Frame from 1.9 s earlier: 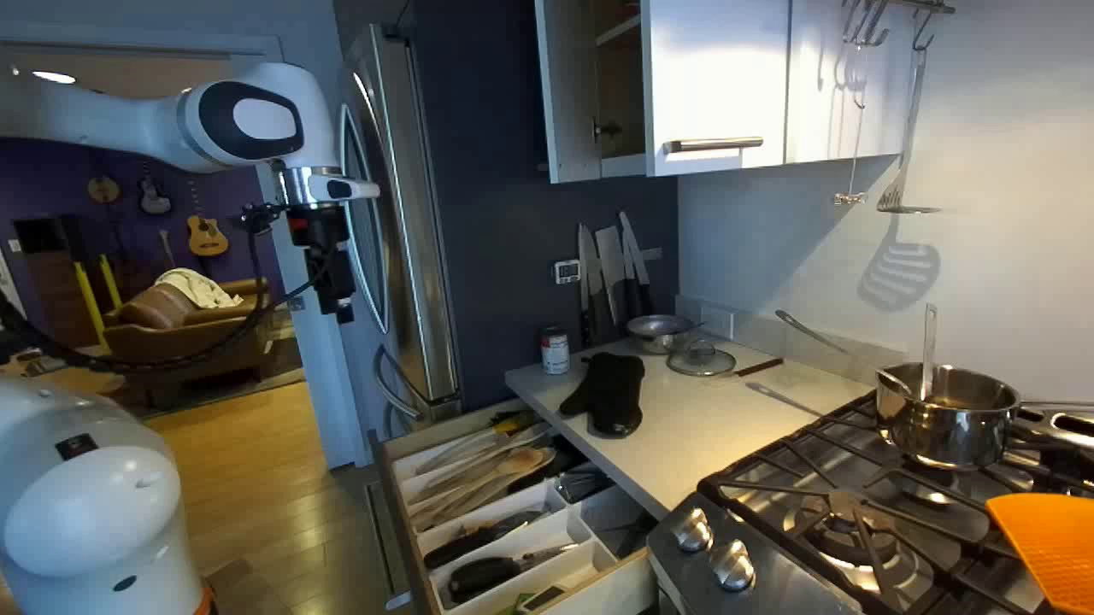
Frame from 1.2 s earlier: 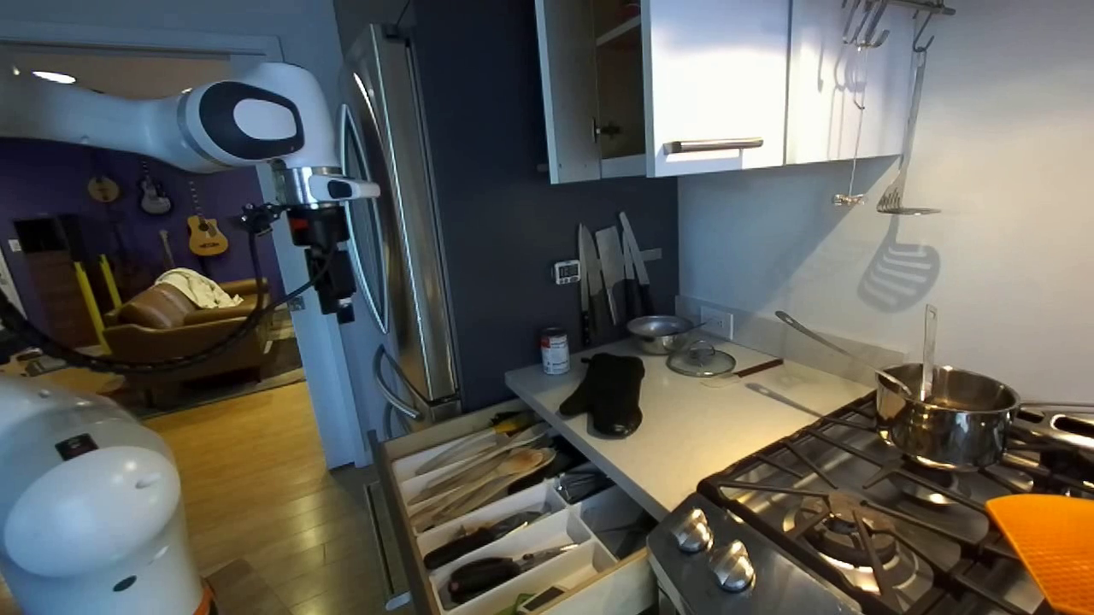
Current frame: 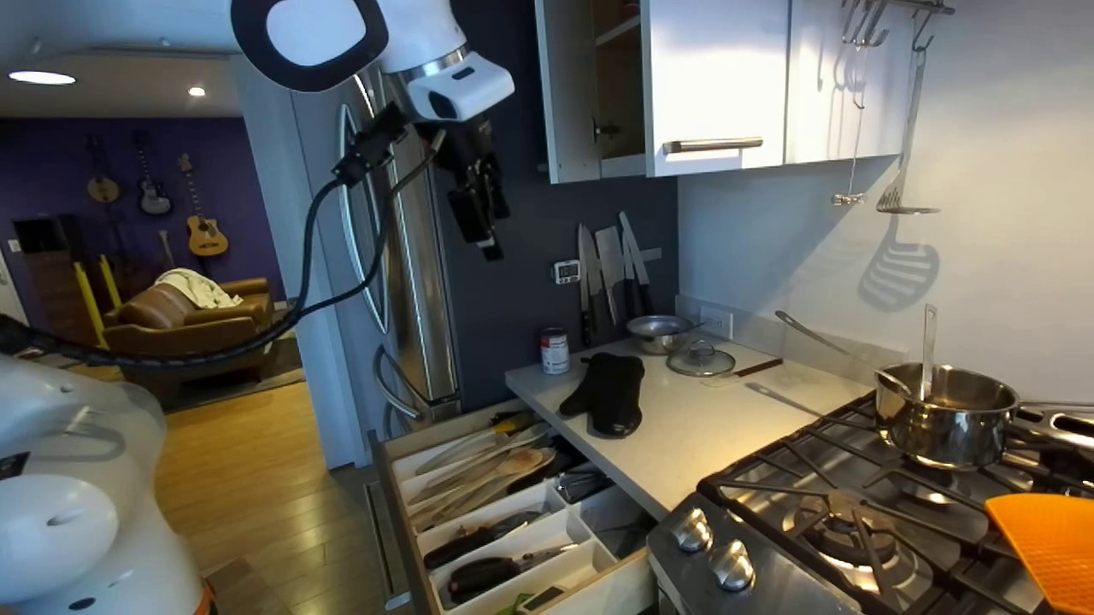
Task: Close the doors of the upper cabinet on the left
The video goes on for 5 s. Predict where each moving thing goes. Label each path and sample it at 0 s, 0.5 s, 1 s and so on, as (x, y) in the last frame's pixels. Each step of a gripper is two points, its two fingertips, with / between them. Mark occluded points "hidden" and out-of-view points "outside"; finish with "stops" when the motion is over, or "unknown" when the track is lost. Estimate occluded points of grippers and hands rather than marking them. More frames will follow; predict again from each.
gripper: (499, 261)/(505, 224) (552, 223)/(570, 180) (552, 222)/(569, 179) (614, 176)/(633, 121) (663, 110)/(681, 45) (671, 71)/(678, 46) (664, 65)/(664, 65) (637, 80)/(637, 79) (625, 76)/(625, 76) (629, 82)/(629, 82) (629, 94)/(629, 93)

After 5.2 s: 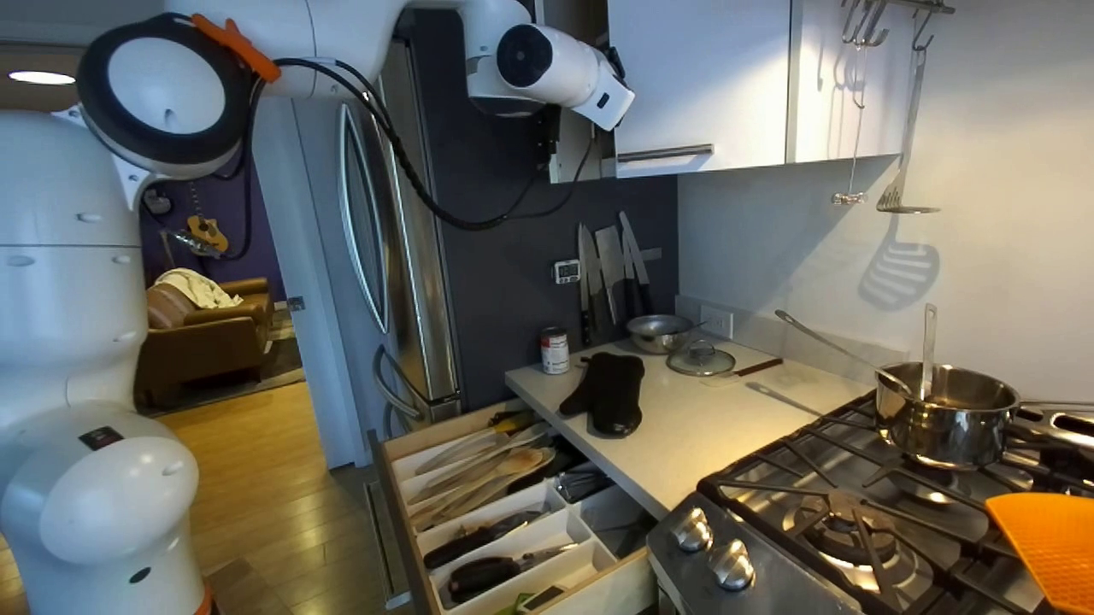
white cabinet door with metal handle: (699, 84) (710, 82) (722, 82) stops
gripper: (628, 98)/(628, 98) (641, 110)/(641, 110) (645, 131)/(645, 130) (632, 138)/(632, 137) (584, 116)/(584, 116) (521, 89)/(521, 89) (498, 87)/(498, 86) (489, 85)/(489, 85) (505, 88)/(505, 88) (527, 93)/(527, 93) (546, 97)/(546, 97)

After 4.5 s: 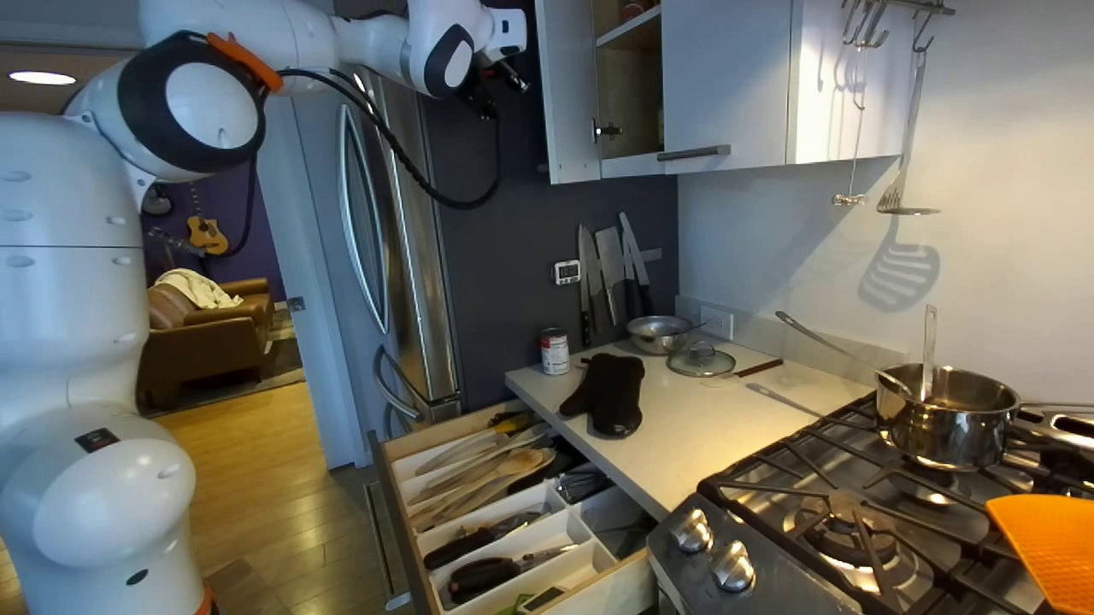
white cabinet door with metal handle: (569, 87) (574, 87) (579, 87) (596, 87) (621, 87) stops
gripper: (526, 93)/(526, 93) (545, 97)/(544, 97) (565, 98)/(565, 98) (592, 110)/(592, 109) (617, 116)/(617, 116) (598, 140)/(598, 140) (569, 158)/(566, 156) (540, 174)/(523, 167) (515, 190)/(492, 186) (483, 230)/(462, 228) (472, 261)/(451, 257)

